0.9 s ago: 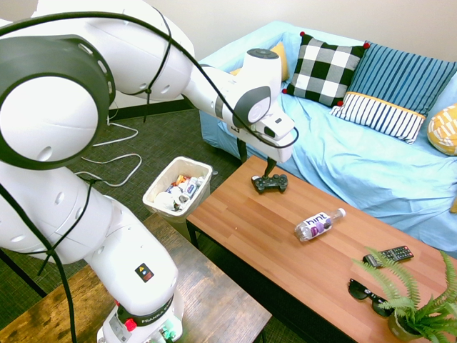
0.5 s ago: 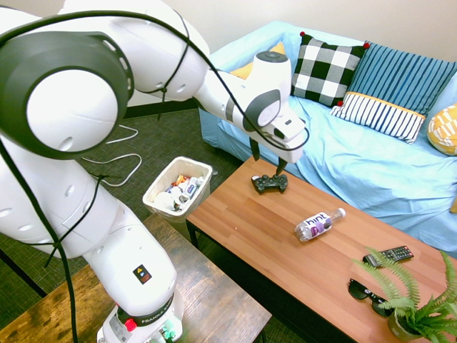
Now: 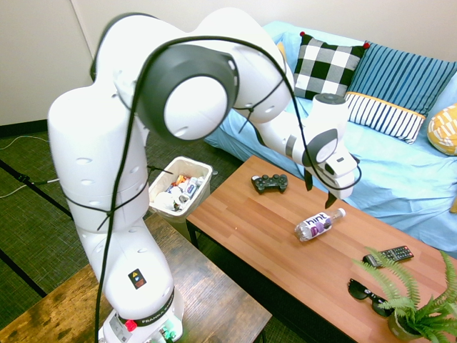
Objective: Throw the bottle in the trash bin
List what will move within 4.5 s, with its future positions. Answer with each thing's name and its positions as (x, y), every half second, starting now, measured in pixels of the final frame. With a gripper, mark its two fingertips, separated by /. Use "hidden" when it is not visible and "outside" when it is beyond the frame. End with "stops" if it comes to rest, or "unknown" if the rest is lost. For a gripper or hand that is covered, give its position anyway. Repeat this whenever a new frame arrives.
clear plastic Hint bottle: (318, 225) (318, 225) (318, 225) (318, 225) (319, 213) (293, 186) (222, 153) (184, 157) (180, 161) (178, 164)
robot gripper: (309, 191)/(326, 208) (313, 206)/(328, 223) (312, 212)/(326, 229) (311, 218)/(323, 235) (314, 206)/(323, 222) (289, 178)/(298, 192) (219, 146)/(231, 158) (180, 151)/(194, 161) (177, 155)/(191, 165) (174, 158)/(189, 168)

